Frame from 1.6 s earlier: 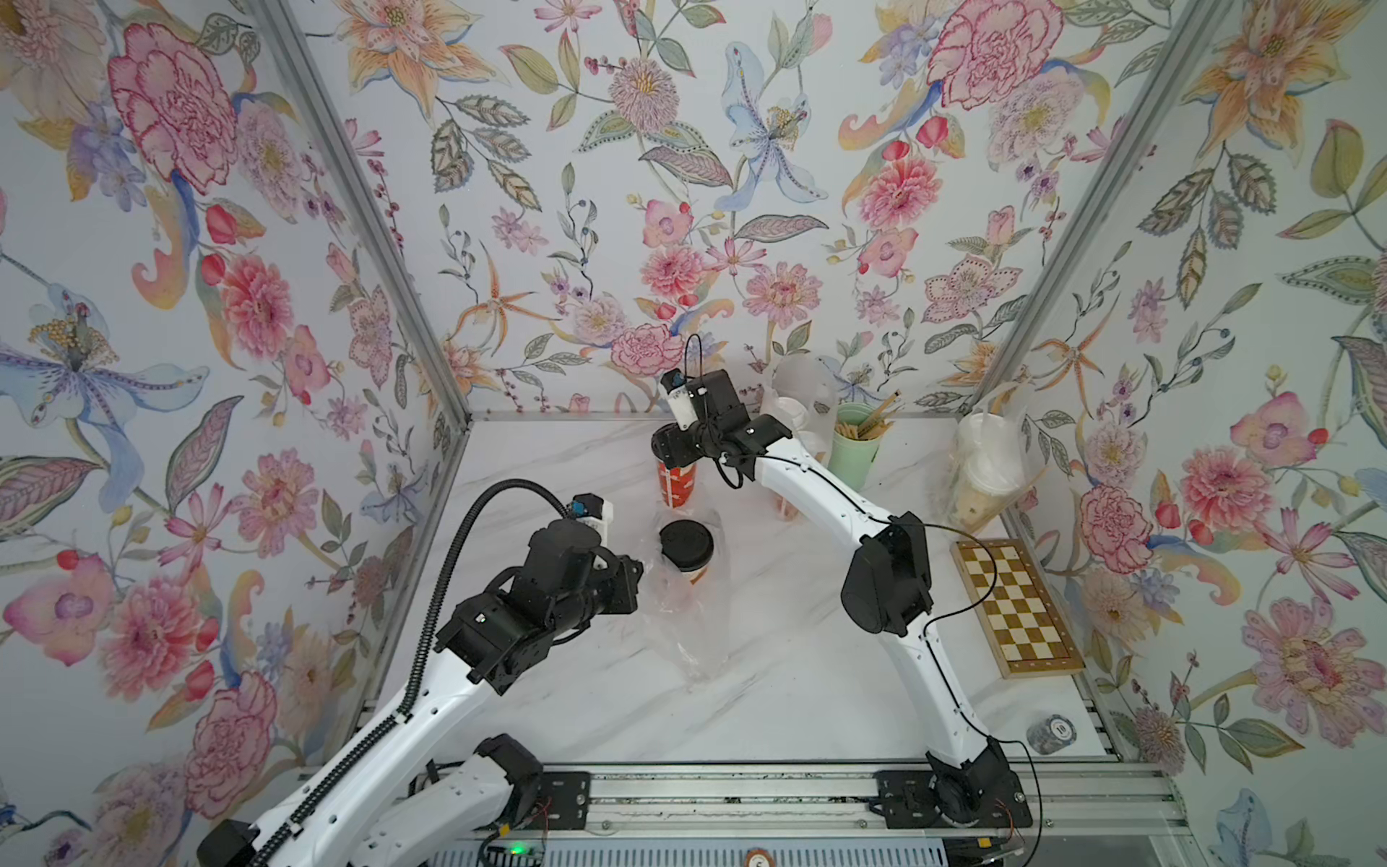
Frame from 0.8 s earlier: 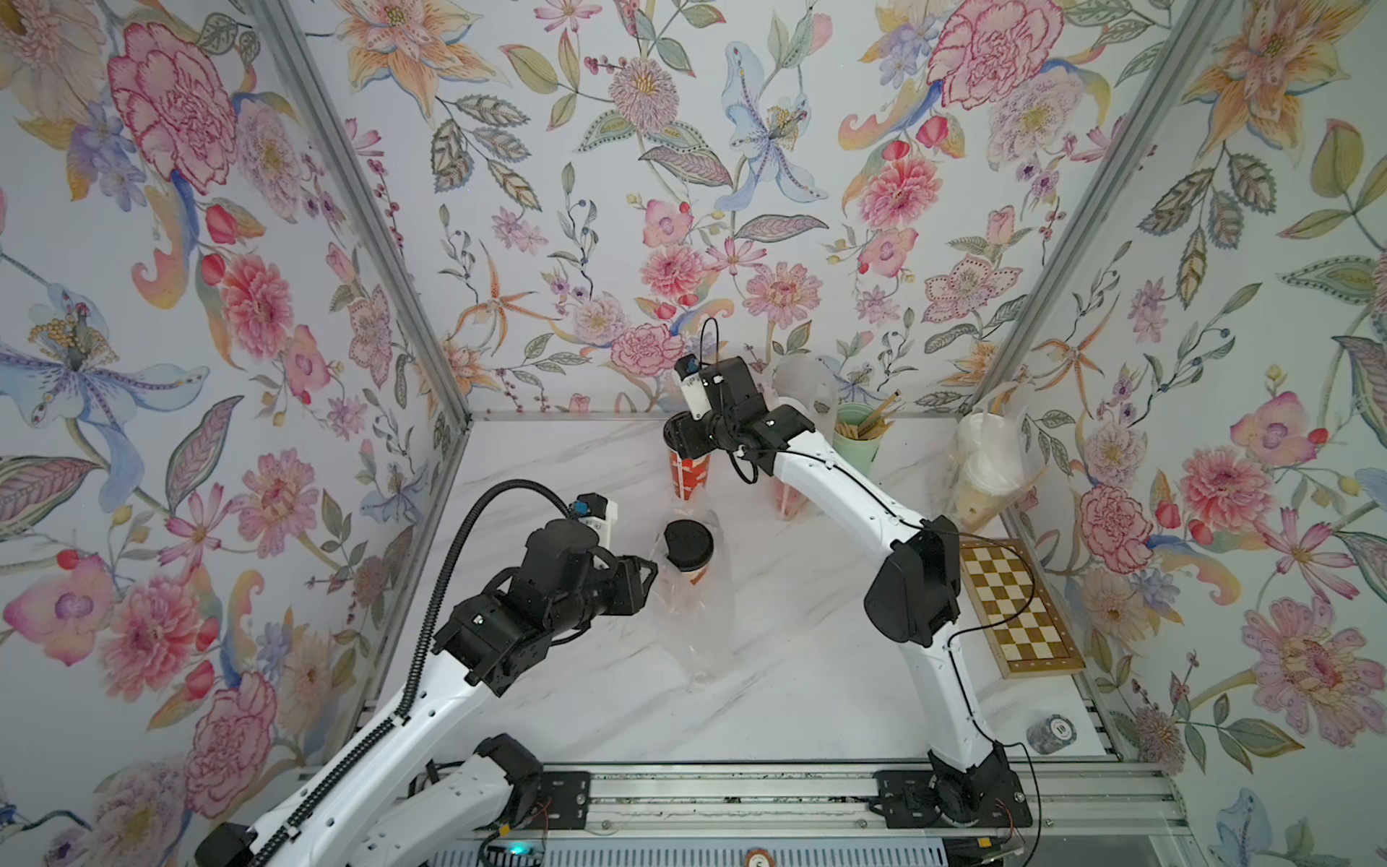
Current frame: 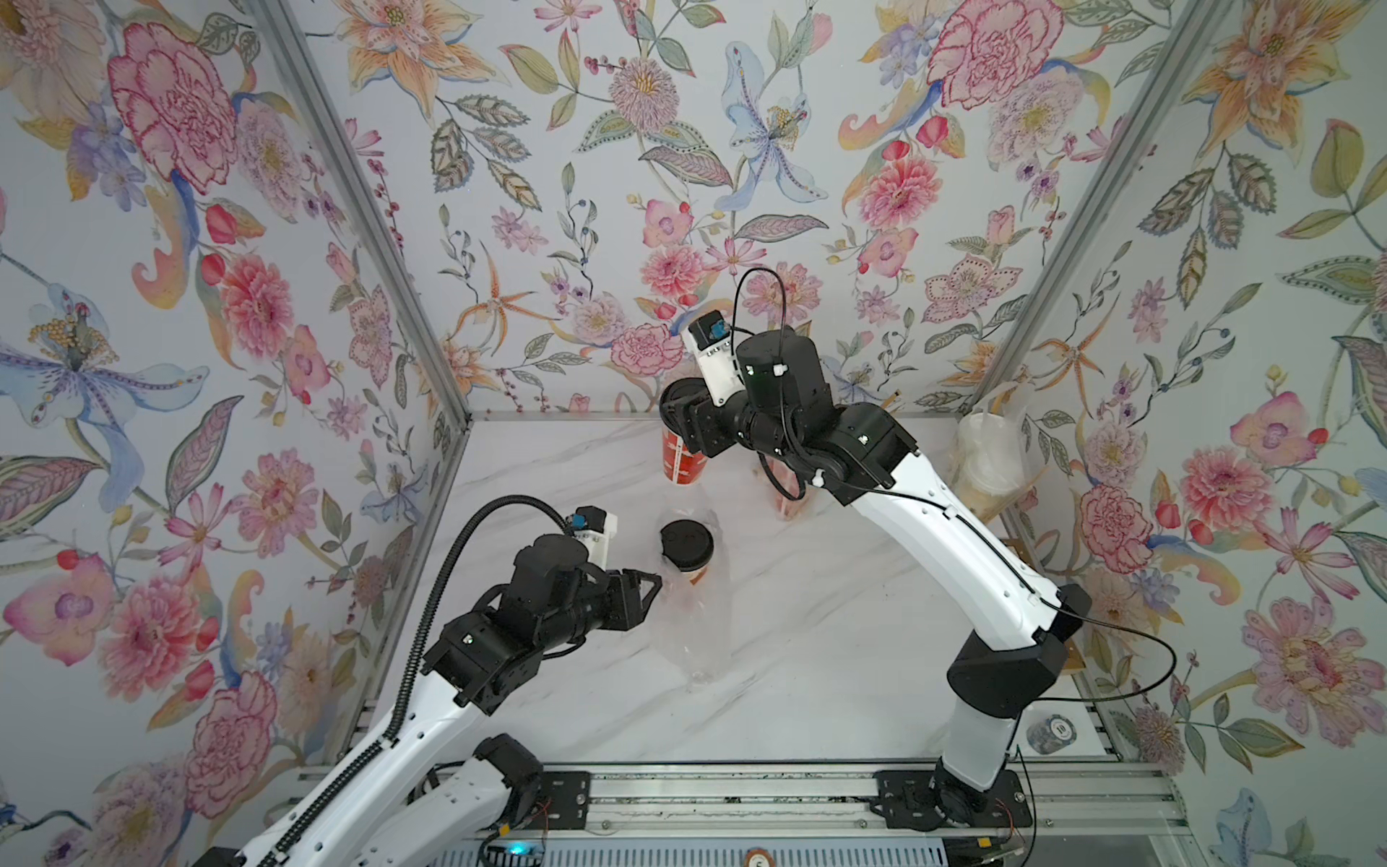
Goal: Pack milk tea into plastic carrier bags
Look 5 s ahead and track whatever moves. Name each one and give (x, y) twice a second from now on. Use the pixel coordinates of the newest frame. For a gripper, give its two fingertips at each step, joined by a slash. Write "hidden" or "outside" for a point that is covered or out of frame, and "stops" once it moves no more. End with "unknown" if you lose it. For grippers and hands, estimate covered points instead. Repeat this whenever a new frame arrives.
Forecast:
red milk tea cup with black lid: (685, 433) (695, 482) (698, 536) (701, 575) (704, 600) (703, 606) (704, 600) (697, 614) stops
robot's left gripper: (636, 582)/(661, 582) (642, 599)/(666, 600) (652, 616)/(673, 617) (674, 614)/(676, 614) (680, 605)/(680, 605) (679, 605)/(680, 605) (679, 606)/(679, 606) (677, 607)/(677, 607) (670, 606)/(670, 606) stops
robot's right gripper: (671, 410)/(710, 388) (682, 450)/(725, 421) (685, 517)/(725, 491) (684, 545)/(723, 521) (679, 567)/(718, 545) (679, 579)/(718, 558) (687, 562)/(728, 546) (679, 582)/(719, 567) (671, 592)/(711, 575) stops

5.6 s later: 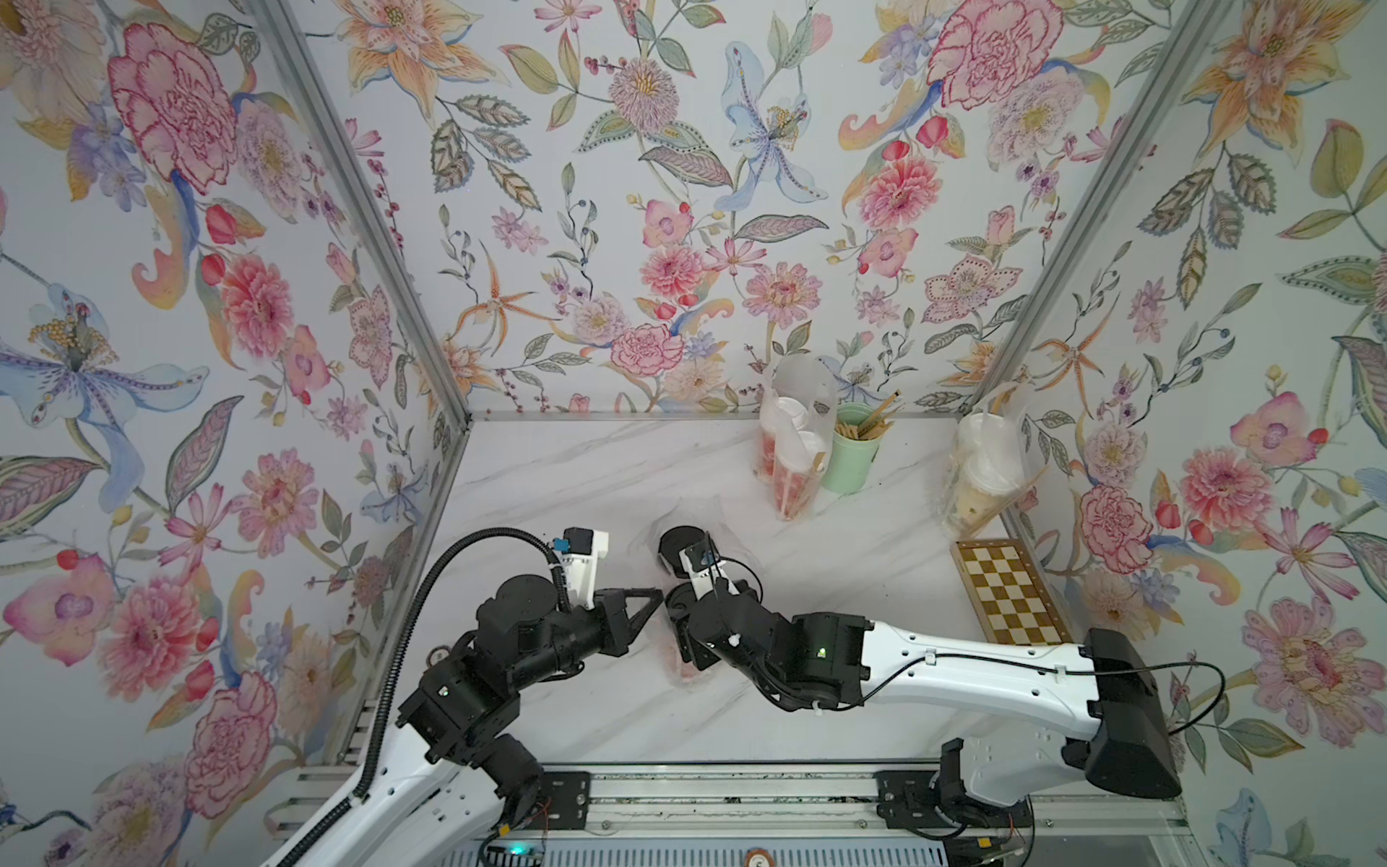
robot's left gripper: (662, 596)/(662, 596) (663, 592)/(663, 592) (643, 570)/(665, 571) (643, 551)/(674, 555) (647, 559)/(667, 562) (656, 548)/(657, 548) (651, 528)/(651, 528) (652, 535)/(653, 535) (628, 505)/(659, 508) (648, 486)/(673, 490) (666, 476)/(666, 476)
robot's right gripper: (670, 612)/(708, 592) (662, 620)/(699, 598) (676, 581)/(721, 558) (729, 544)/(763, 537) (730, 579)/(742, 576) (730, 557)/(730, 557) (733, 530)/(733, 530) (735, 527)/(737, 527) (721, 515)/(742, 513) (718, 505)/(729, 504) (722, 487)/(722, 487)

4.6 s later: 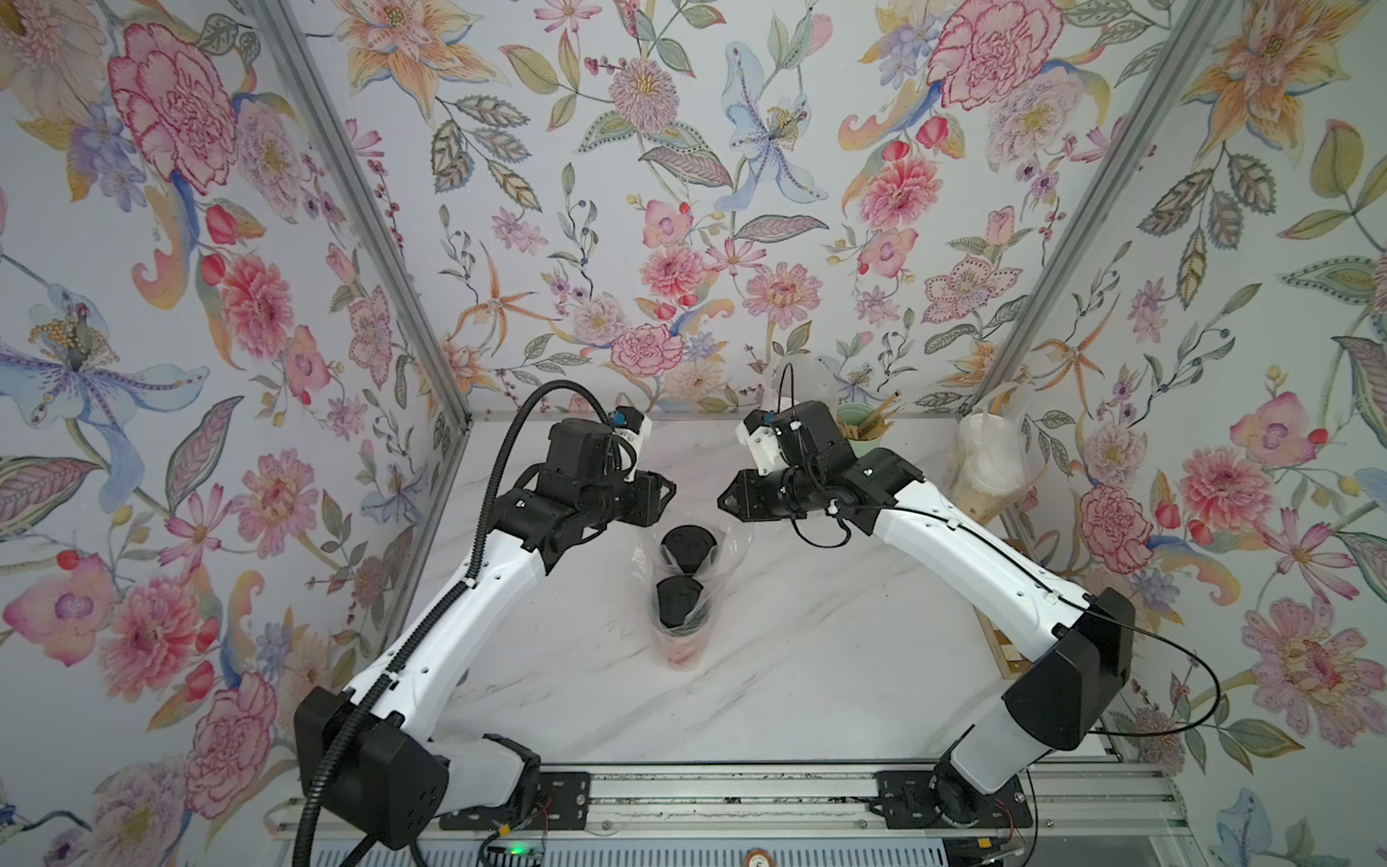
red milk tea cup with black lid: (689, 557) (689, 557) (691, 538) stops
clear plastic carrier bag: (685, 587) (685, 587) (696, 557) stops
robot's left gripper: (651, 484)/(674, 488) (665, 474)/(666, 475) (664, 460)/(664, 460) (651, 451)/(690, 459) (647, 490)/(700, 507) (624, 501)/(655, 506) (628, 510)/(646, 510) (669, 473)/(704, 477) (675, 493)/(702, 499) (659, 519)/(665, 520) (641, 515)/(648, 515)
robot's right gripper: (720, 502)/(728, 502) (721, 485)/(721, 485) (725, 469)/(725, 469) (719, 473)/(744, 470) (743, 461)/(772, 458) (771, 447)/(801, 445) (797, 439)/(827, 438) (807, 439)/(837, 438) (819, 440)/(849, 439) (820, 440)/(850, 440) (846, 425)/(868, 427)

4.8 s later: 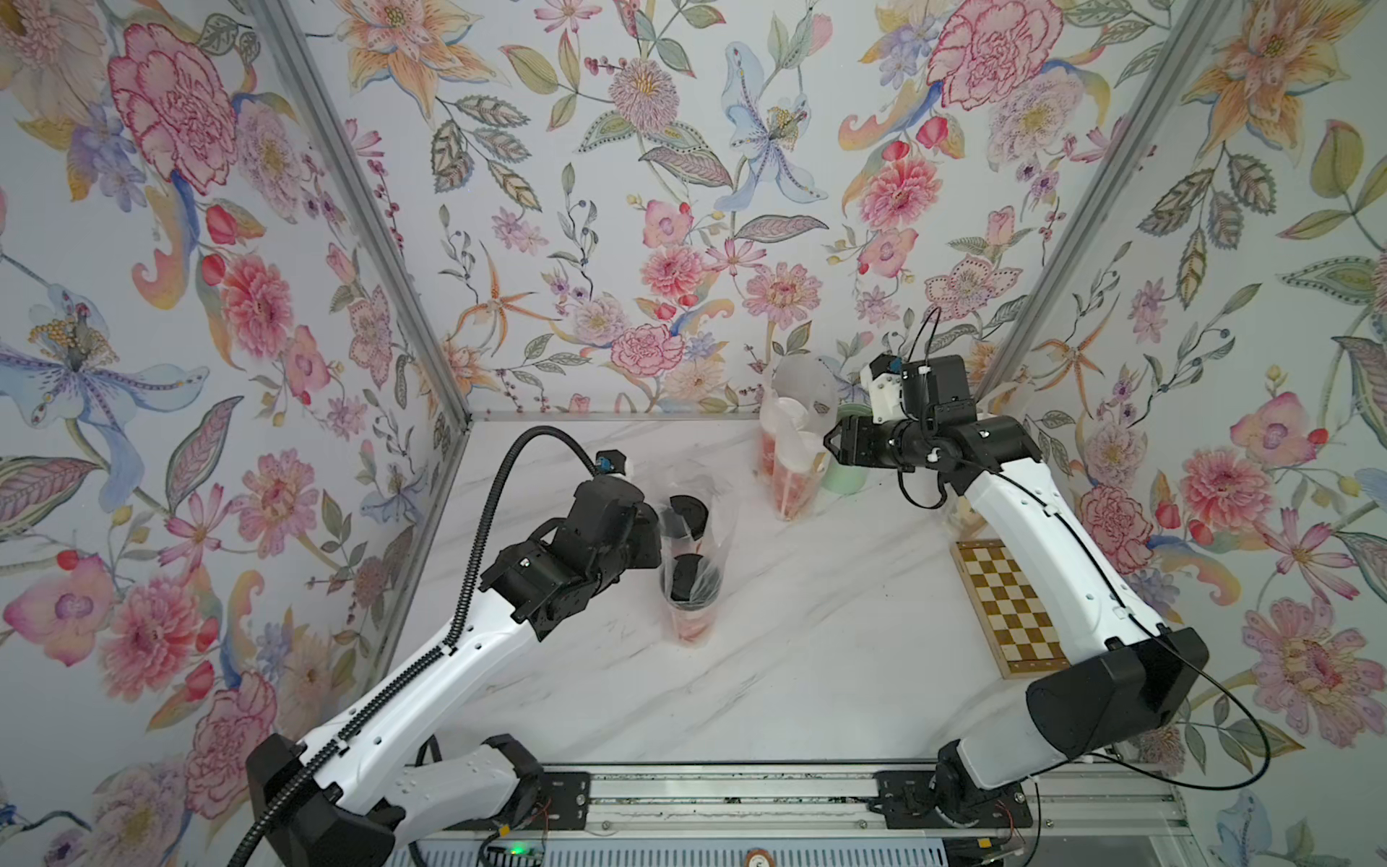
tan paper-wrapped straw: hidden hidden (863, 438) (863, 438) (868, 424) (884, 379) (871, 355) (771, 402) (704, 440) (691, 463) (685, 481)
robot's left gripper: (643, 523)/(650, 522) (643, 505)/(651, 504) (644, 503)/(653, 502) (644, 502)/(653, 501) (645, 502)/(653, 501) (635, 498)/(659, 496) (627, 474)/(667, 473) (637, 467)/(670, 467) (653, 450)/(654, 450) stops
robot's right gripper: (826, 439)/(854, 440) (870, 395)/(886, 398) (894, 383)/(906, 387) (887, 383)/(895, 386) (891, 378)/(891, 378) (921, 326)/(921, 326) (910, 308)/(910, 308) (788, 347)/(788, 347) (720, 391)/(720, 391) (704, 400)/(704, 400) (687, 410)/(687, 410)

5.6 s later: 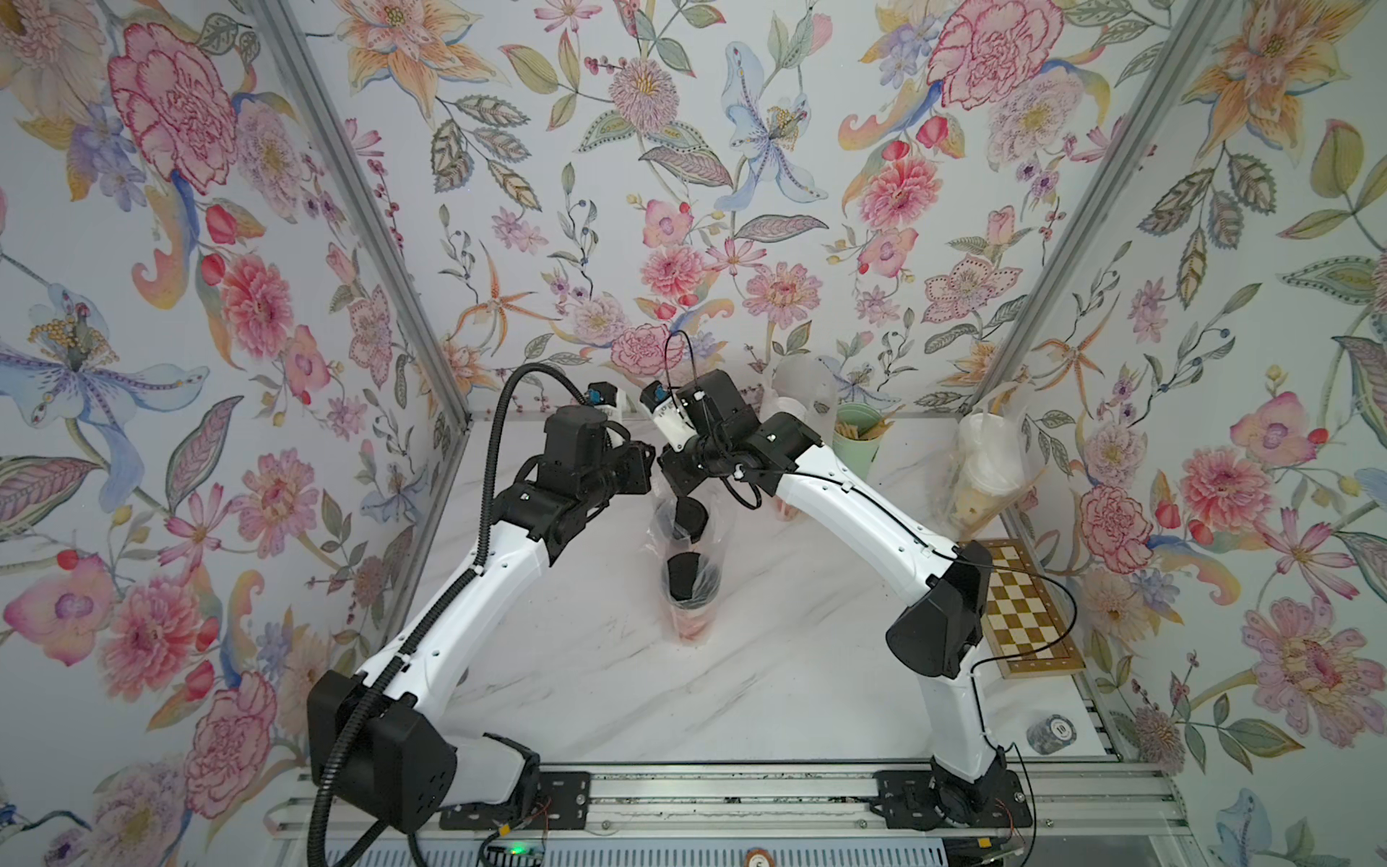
tan paper-wrapped straw: (867, 440) (867, 440) hidden (867, 440) (867, 440) (867, 440) (869, 435) (883, 408) (904, 368) (806, 401) (739, 484)
robot's left gripper: (637, 451)/(652, 450) (620, 457)/(650, 456) (635, 484)/(671, 487) (629, 505)/(667, 510) (629, 508)/(668, 512) (629, 509)/(667, 513) (629, 509)/(667, 513) (628, 510)/(666, 513) (626, 517)/(664, 520) (630, 546)/(669, 554) (653, 555)/(670, 559)
robot's right gripper: (663, 460)/(663, 459) (668, 473)/(673, 468) (712, 409)/(727, 400) (860, 389)/(877, 388) (908, 399)/(922, 404) (893, 403)/(904, 410) (896, 401)/(896, 402) (921, 370)/(921, 370) (948, 338)/(948, 338) (865, 366)/(865, 365) (786, 450)/(786, 450)

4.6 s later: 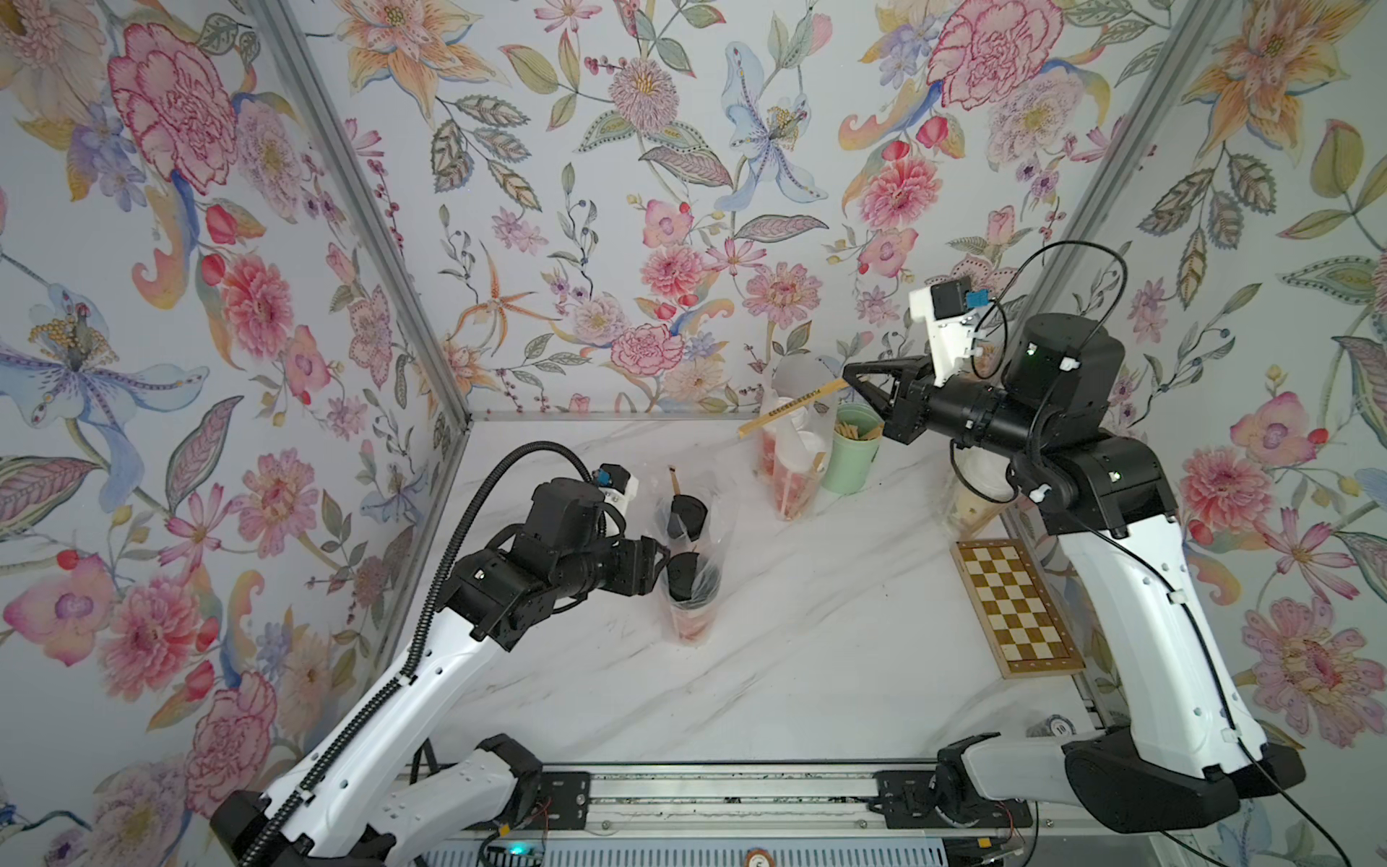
red milk tea cup with black lid: (691, 596) (691, 596) (691, 596) (691, 597) (689, 600) (689, 600) (689, 600) (692, 594) (709, 544) (700, 489) (700, 486)
red milk tea cup with black lid: (687, 529) (687, 529) (687, 529) (687, 529) hidden hidden (683, 531) (686, 526) (705, 489) (698, 442) (700, 439)
clear plastic carrier bag: (691, 555) (691, 555) (691, 555) (691, 556) (689, 564) (689, 564) (689, 564) (692, 558) (706, 513) (700, 465) (700, 461)
tan paper-wrapped straw: (678, 507) (678, 507) (678, 507) (678, 507) (678, 507) (678, 507) (678, 507) (682, 502) (705, 463) (698, 418) (698, 417)
tan paper-wrapped straw: (793, 405) (730, 496) (706, 546) (695, 577) (691, 605) hidden (687, 616) (689, 609) (703, 559) (698, 502) (698, 498)
robot's left gripper: (631, 548)/(669, 556) (656, 555)/(668, 558) (663, 571)/(663, 571) (667, 569)/(668, 569) (668, 568)/(668, 568) (660, 564)/(673, 567) (636, 508)/(676, 513) (659, 505)/(670, 507) (662, 453)/(662, 453) (668, 405)/(668, 405) (644, 383)/(668, 385)
robot's right gripper: (849, 377)/(849, 377) (776, 459)/(776, 459) (730, 505)/(730, 505) (704, 535)/(704, 535) (682, 592)/(682, 592) (679, 606)/(686, 588) (713, 513)/(741, 491) (705, 511)/(708, 510) (724, 449)/(724, 449) (742, 407)/(742, 407) (752, 391)/(773, 389)

